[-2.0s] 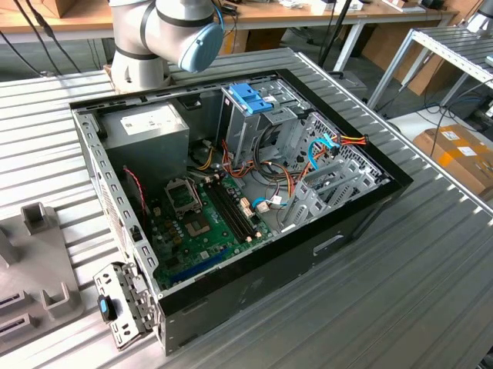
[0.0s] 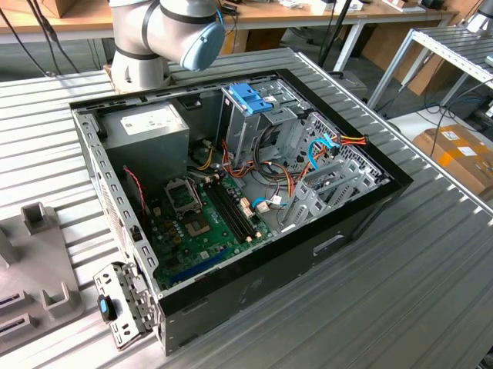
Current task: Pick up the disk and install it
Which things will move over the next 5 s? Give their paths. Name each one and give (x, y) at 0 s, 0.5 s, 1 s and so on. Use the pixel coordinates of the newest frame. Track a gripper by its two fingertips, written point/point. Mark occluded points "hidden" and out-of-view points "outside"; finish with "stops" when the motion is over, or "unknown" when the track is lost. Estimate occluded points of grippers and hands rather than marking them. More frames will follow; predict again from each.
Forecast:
hard disk in blue caddy: hidden hidden hidden (2, 90) (3, 86) (5, 81) (6, 78) (10, 73) (17, 70) (27, 69) (38, 67)
gripper: outside outside outside outside outside outside outside outside outside outside (6, 26)/(9, 38)

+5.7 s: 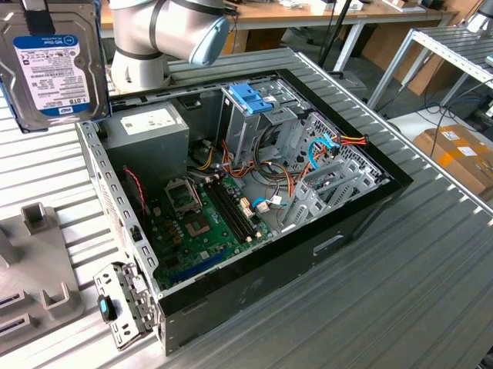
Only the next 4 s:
hard disk in blue caddy: (52, 65) (65, 63) (74, 62) (78, 62) (78, 62) (84, 61) (90, 60) (97, 59) (103, 58)
gripper: (40, 23)/(45, 35) (55, 23)/(59, 34) (66, 22)/(72, 33) (70, 21)/(75, 32) (70, 21)/(75, 32) (72, 21)/(78, 32) (82, 21)/(88, 31) (91, 20)/(97, 31) (97, 20)/(103, 30)

